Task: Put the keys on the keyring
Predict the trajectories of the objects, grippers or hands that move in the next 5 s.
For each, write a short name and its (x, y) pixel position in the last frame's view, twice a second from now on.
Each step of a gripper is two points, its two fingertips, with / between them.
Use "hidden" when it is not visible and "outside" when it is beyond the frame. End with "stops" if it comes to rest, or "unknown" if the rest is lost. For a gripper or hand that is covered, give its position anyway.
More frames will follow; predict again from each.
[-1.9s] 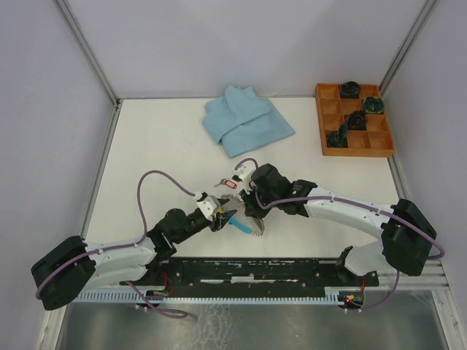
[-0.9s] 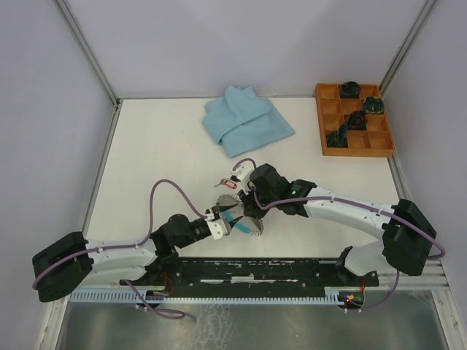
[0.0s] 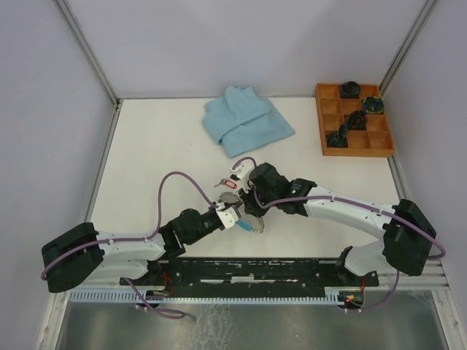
large metal keyring with blue handle and tagged keys: (242, 213) (243, 214) (245, 214) (248, 210) (249, 205) stops
robot's left gripper: (241, 201)/(241, 201) (233, 199)/(233, 199) (235, 200)/(235, 200) (239, 199)/(239, 199) (233, 202)/(238, 205) (234, 197)/(241, 199) (237, 194)/(241, 192) (241, 193)/(242, 192) (239, 193)/(239, 193) stops
robot's right gripper: (246, 210)/(247, 209) (246, 212)/(247, 211) (249, 210)/(249, 209) (250, 206)/(251, 205) (254, 201)/(255, 200) stops

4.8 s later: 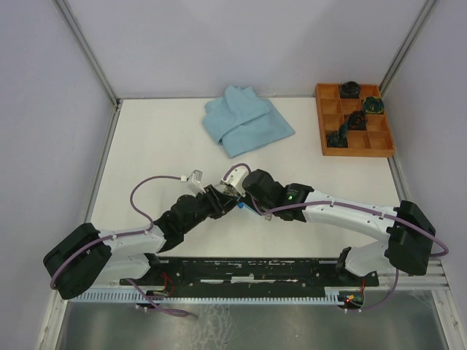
large metal keyring with blue handle and tagged keys: (248, 203) (248, 203) (248, 203) (248, 204) (247, 205) (247, 207) (246, 208) (247, 208) (244, 208) (240, 208) (239, 208)
robot's left gripper: (236, 200)/(240, 198) (234, 196)/(237, 194) (236, 196)/(239, 194) (241, 197)/(242, 196) (240, 196)/(240, 196) (236, 199)/(236, 199) (235, 198)/(235, 198) (220, 195)/(230, 197) (226, 198)/(233, 191) (232, 201)/(235, 198) (227, 199)/(227, 199)
robot's right gripper: (252, 200)/(253, 198) (252, 200)/(252, 198) (251, 200)/(252, 199) (251, 202)/(252, 200) (251, 203)/(252, 202) (249, 207)/(249, 206) (248, 206)/(249, 205) (250, 206)/(251, 205) (251, 205)/(251, 203) (247, 208)/(248, 206) (241, 220)/(246, 206)

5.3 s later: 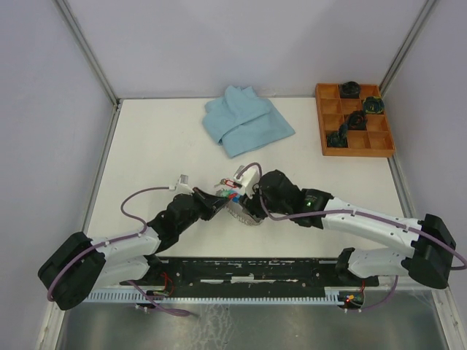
large metal keyring with blue handle and tagged keys: (243, 208) (245, 208) (247, 208) (248, 209) (249, 209) (249, 209) (251, 207) stops
robot's left gripper: (227, 199)/(227, 199) (230, 199)/(230, 199) (235, 199)/(235, 199) (236, 199)/(236, 199) (236, 199)/(236, 199) (231, 193)/(236, 191) (219, 197)/(228, 201) (227, 203)/(237, 209) (235, 201)/(245, 208) (226, 195)/(237, 200) (231, 196)/(242, 203)
robot's right gripper: (243, 210)/(249, 200) (239, 213)/(245, 205) (241, 220)/(249, 206) (239, 223)/(245, 209) (238, 222)/(242, 211) (238, 221)/(242, 211) (241, 216)/(246, 209) stops

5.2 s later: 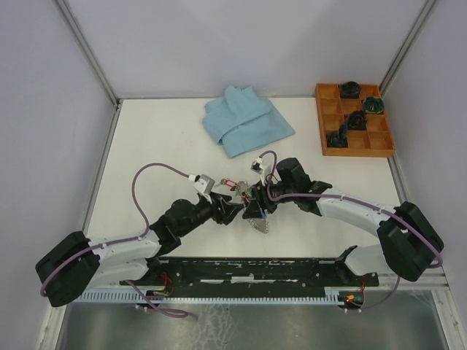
large metal keyring with blue handle and tagged keys: (253, 208) (253, 207) (253, 207) (253, 206) (253, 206) (254, 206) (254, 208) (254, 209) (258, 203) (261, 198) (258, 206)
robot's left gripper: (232, 197)/(242, 204) (228, 191)/(239, 195) (217, 186)/(228, 188) (233, 200)/(238, 205) (243, 202)/(246, 204) (248, 200)/(249, 201) (245, 202)/(245, 202) (245, 206)/(245, 206) (244, 202)/(244, 202) (242, 197)/(242, 197) (241, 197)/(241, 197)
robot's right gripper: (243, 215)/(249, 209) (244, 211)/(250, 205) (243, 214)/(249, 209) (244, 212)/(250, 208) (244, 213)/(250, 208) (244, 213)/(250, 209) (245, 214)/(251, 210) (244, 216)/(249, 212) (248, 214)/(254, 208) (249, 210)/(256, 198) (246, 213)/(254, 203)

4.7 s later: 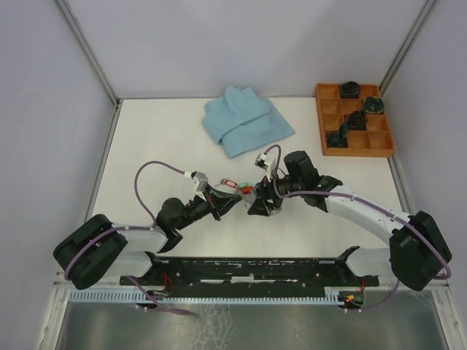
large metal keyring with blue handle and tagged keys: (260, 199) (256, 212) (252, 222) (252, 221) (252, 221) (252, 221) (251, 220) (249, 220) (249, 220) (249, 220) (249, 216)
robot's left gripper: (241, 196)/(241, 196) (239, 198)/(239, 198) (227, 210)/(231, 212) (236, 226)/(239, 228) (237, 228)/(241, 229) (238, 229)/(240, 229) (237, 228)/(238, 228) (229, 225)/(231, 226) stops
robot's right gripper: (249, 211)/(256, 199) (246, 211)/(254, 200) (243, 226)/(251, 215) (251, 227)/(259, 218) (254, 222)/(264, 213) stops

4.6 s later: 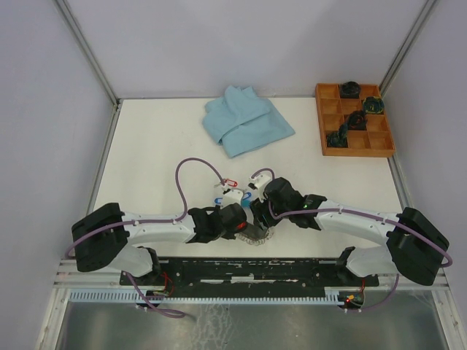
large metal keyring with blue handle and tagged keys: (249, 220) (250, 214) (248, 208) (239, 209) (243, 216) (240, 222) stops
robot's left gripper: (231, 227)/(232, 228) (233, 224)/(233, 224) (233, 197)/(233, 197) (237, 195)/(237, 195) (240, 204)/(240, 204) (241, 208)/(241, 208) (242, 210)/(242, 210) (239, 206)/(240, 209) stops
robot's right gripper: (255, 223)/(265, 213) (254, 224)/(264, 213) (257, 208)/(266, 196) (249, 206)/(255, 193) (246, 205)/(248, 195) (244, 211)/(244, 204) (242, 212)/(242, 211) (245, 211)/(245, 211) stops

